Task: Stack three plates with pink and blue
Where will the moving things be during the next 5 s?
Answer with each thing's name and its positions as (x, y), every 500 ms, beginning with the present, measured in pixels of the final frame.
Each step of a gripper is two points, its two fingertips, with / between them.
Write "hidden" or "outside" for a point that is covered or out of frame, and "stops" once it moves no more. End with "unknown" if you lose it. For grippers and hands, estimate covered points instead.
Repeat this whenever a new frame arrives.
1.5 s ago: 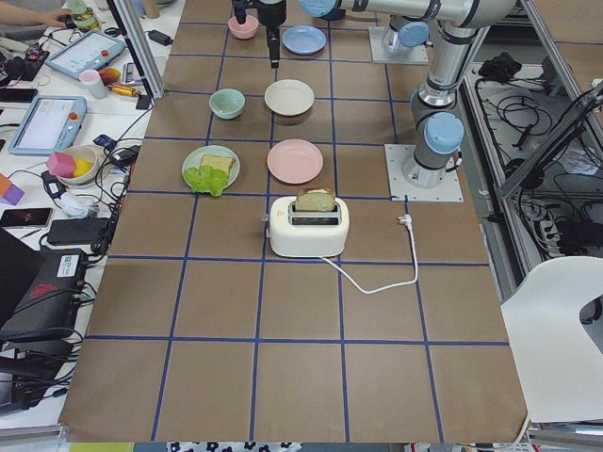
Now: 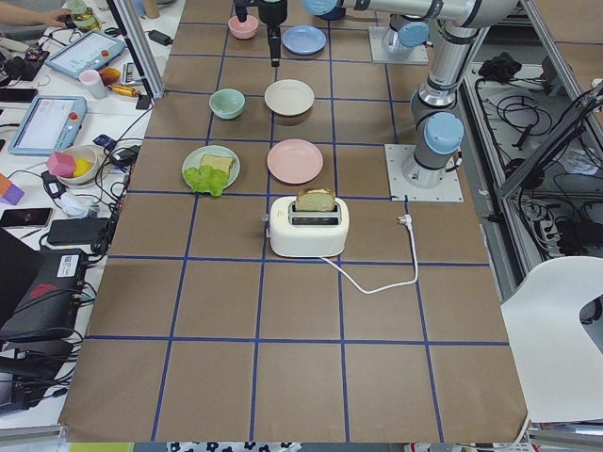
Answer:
pink plate: (295, 161) (295, 161) (295, 161) (295, 161) (295, 161) (295, 161) (295, 161) (295, 161) (295, 161) (296, 160) (290, 143)
robot's left gripper: (276, 67)/(274, 47) (276, 67)/(274, 47) (276, 67)/(274, 47) (277, 73)/(276, 53) (292, 101)/(290, 83) (301, 134)/(299, 116) (298, 146)/(295, 129) (299, 150)/(296, 135) (298, 148)/(297, 140) (297, 143)/(297, 142) (292, 126)/(292, 125)
robot's right gripper: outside outside outside outside (303, 14)/(301, 2) (309, 23)/(306, 12) (306, 27)/(304, 17) (302, 30)/(300, 22) (301, 31)/(300, 24) stops

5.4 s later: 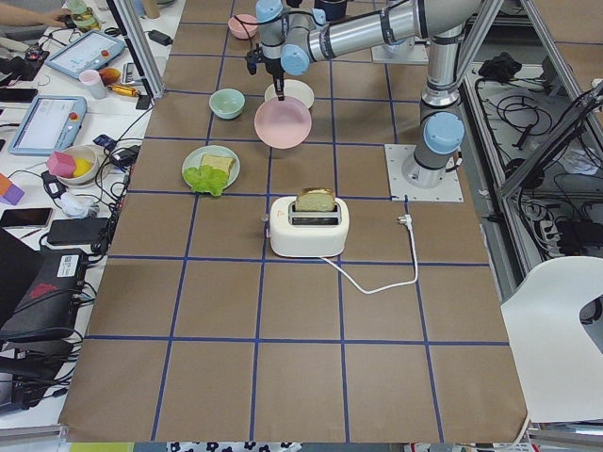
pink plate: (283, 122) (285, 112) (287, 101) (289, 90) (289, 92) stops
blue plate: (304, 40) (302, 39) (300, 38) (298, 38) (294, 31) (290, 24) (286, 31) (281, 39) (280, 49) (281, 62) (283, 74)
robot's left gripper: (282, 103)/(282, 102) (283, 79)/(283, 78) (287, 69)/(287, 69) (289, 72)/(289, 72) (290, 74)/(290, 69) (283, 62)/(281, 48) (282, 48)/(277, 31) (282, 54)/(276, 35) (274, 60)/(269, 39) (270, 60)/(265, 38) (277, 67)/(272, 45)
robot's right gripper: (301, 32)/(300, 30) (300, 31)/(300, 30) (296, 23)/(296, 23) (295, 20)/(295, 19) (293, 14)/(293, 13) (290, 10)/(290, 9) (287, 15)/(287, 14) (285, 23)/(285, 22) (286, 34)/(286, 33) (288, 47)/(289, 47) (290, 59)/(291, 59)

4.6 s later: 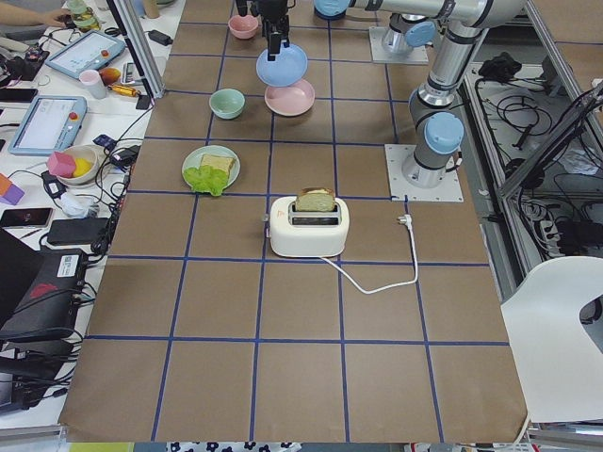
blue plate: (282, 65) (284, 77) (286, 86) (288, 89) (289, 92) stops
robot's left gripper: (272, 62)/(266, 40) (277, 67)/(272, 46) (277, 72)/(274, 53) (277, 74)/(275, 54) (278, 74)/(276, 54) (278, 74)/(276, 54) (278, 74)/(276, 54) (278, 74)/(276, 54) (278, 74)/(276, 55) stops
robot's right gripper: (289, 50)/(289, 50) (291, 61)/(291, 61) (293, 70)/(293, 69) (294, 73)/(294, 72) (296, 76)/(296, 75) (298, 77)/(299, 77) (295, 79)/(297, 74) (286, 74)/(290, 66) (277, 57)/(281, 49) (280, 32)/(281, 23) (288, 10)/(288, 1)

